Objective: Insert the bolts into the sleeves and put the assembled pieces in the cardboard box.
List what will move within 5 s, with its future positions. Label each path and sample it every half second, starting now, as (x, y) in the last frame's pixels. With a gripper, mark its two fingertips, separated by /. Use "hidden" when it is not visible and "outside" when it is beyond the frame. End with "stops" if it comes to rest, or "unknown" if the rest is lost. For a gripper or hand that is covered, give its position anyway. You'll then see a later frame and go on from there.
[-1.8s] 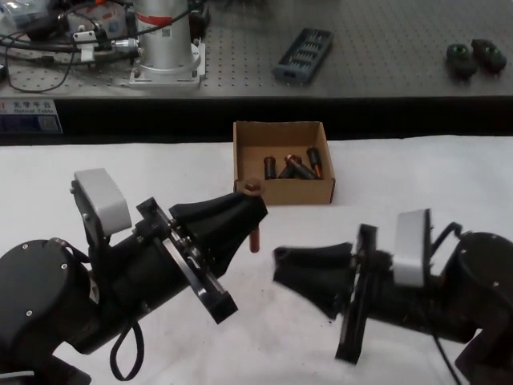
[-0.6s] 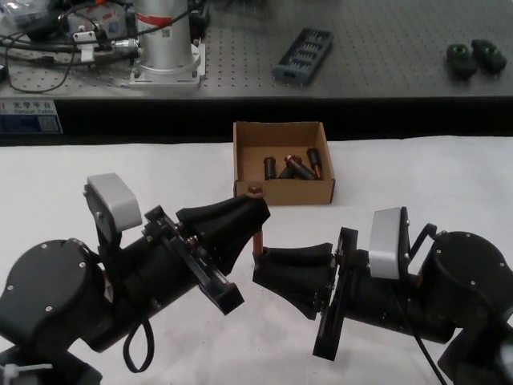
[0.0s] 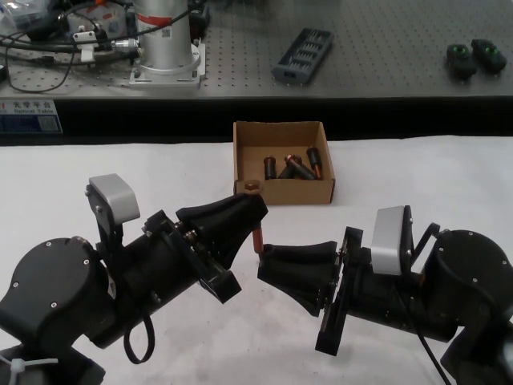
copper-colored bolt: (256, 217) (259, 218) (262, 220) (262, 223) (263, 232) (265, 240) (264, 236) (263, 225) (261, 226) (255, 227) (252, 220)
black sleeve: (266, 260) (266, 259) (266, 258) (267, 257) (269, 256) (272, 256) (271, 259) (266, 270) stops
left gripper: (254, 198)/(264, 205) (258, 199)/(268, 205) (261, 200)/(271, 206) (262, 203)/(272, 211) (263, 213)/(273, 221) (265, 221)/(274, 229) (264, 216)/(274, 224) (263, 203)/(273, 210) (261, 205)/(270, 212) (255, 207)/(264, 214) (251, 199)/(261, 206)
right gripper: (263, 253)/(260, 271) (263, 252)/(260, 270) (263, 251)/(260, 269) (264, 250)/(261, 269) (266, 249)/(263, 267) (269, 249)/(266, 267) (268, 252)/(266, 270) (264, 262)/(261, 281) stops

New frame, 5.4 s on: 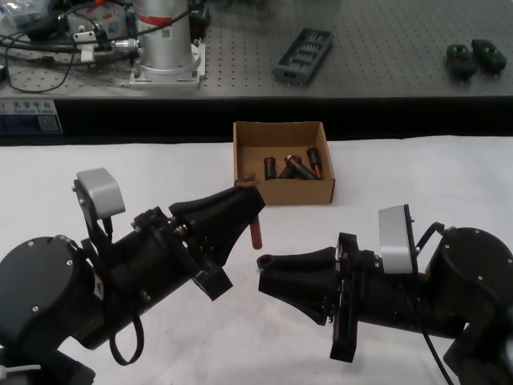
copper-colored bolt: (252, 211) (255, 214) (258, 217) (261, 220) (260, 220) (258, 220) (259, 221) (261, 222) (267, 227) (272, 233) (270, 230)
left gripper: (252, 191)/(261, 198) (255, 194)/(265, 201) (258, 196)/(268, 205) (261, 199)/(271, 208) (259, 199)/(269, 207) (257, 199)/(267, 207) (257, 199)/(267, 207) (258, 199)/(268, 206) (265, 205)/(275, 213) (271, 210)/(282, 219) (269, 207)/(280, 218)

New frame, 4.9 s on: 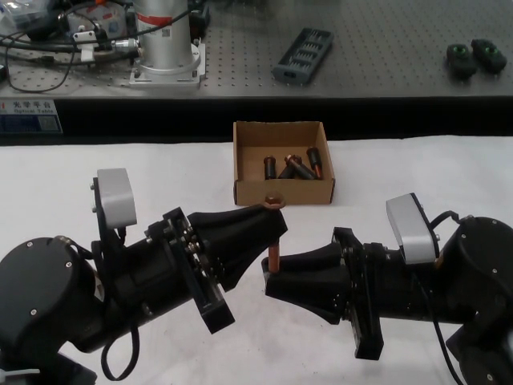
copper-colored bolt: (274, 233) (254, 215) (256, 215) (259, 219) (269, 228) (274, 231) (270, 228) (264, 225) (264, 226) (268, 229) (275, 233)
black sleeve: (272, 274) (272, 278) (272, 278) (272, 278) (272, 276) (273, 276) (273, 276) (273, 276) (271, 275) (271, 269) (277, 258)
left gripper: (273, 211)/(284, 221) (253, 192)/(264, 203) (255, 195)/(265, 204) (258, 198)/(268, 207) (268, 206)/(279, 215) (273, 208)/(284, 218) (269, 206)/(280, 215) (264, 203)/(274, 212) (264, 204)/(273, 212) (267, 206)/(277, 216) (269, 209)/(281, 222)
right gripper: (269, 265)/(267, 286) (269, 270)/(268, 290) (269, 270)/(268, 291) (269, 270)/(268, 291) (269, 268)/(268, 289) (269, 268)/(269, 288) (269, 268)/(269, 288) (269, 268)/(269, 288) (267, 267)/(267, 287) (268, 261)/(268, 281) (273, 250)/(272, 269)

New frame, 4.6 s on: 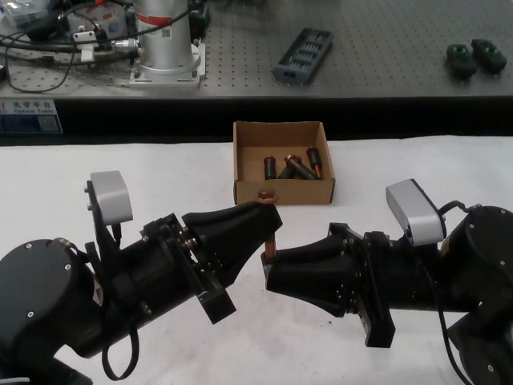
copper-colored bolt: (269, 229) (276, 234) (284, 238) (292, 230) (300, 214) (312, 146) (317, 111) (306, 154) (304, 163) (305, 166) (305, 167)
black sleeve: (272, 267) (278, 256) (284, 244) (292, 227) (300, 207) (311, 138) (314, 103) (302, 148) (301, 158) (302, 162) (302, 163)
left gripper: (268, 207)/(278, 217) (269, 210)/(282, 223) (270, 212)/(286, 230) (245, 197)/(262, 215) (201, 170)/(220, 186) (161, 166)/(173, 178) (114, 247)/(124, 255) (72, 293)/(81, 298) (65, 339)/(74, 345) (47, 325)/(59, 330) (30, 305)/(41, 312)
right gripper: (269, 260)/(268, 279) (274, 248)/(273, 267) (279, 236)/(278, 255) (287, 219)/(284, 236) (296, 199)/(292, 213) (304, 131)/(300, 141) (307, 94)/(303, 103) (297, 140)/(293, 148) (295, 142)/(289, 152) (288, 112)/(283, 123) outside

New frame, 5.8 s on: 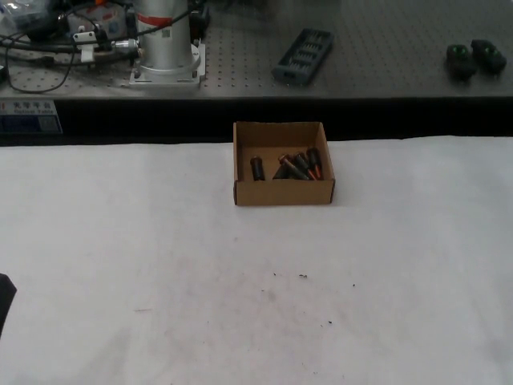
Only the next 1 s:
left gripper: (3, 277)/(14, 287) (0, 277)/(2, 286) outside

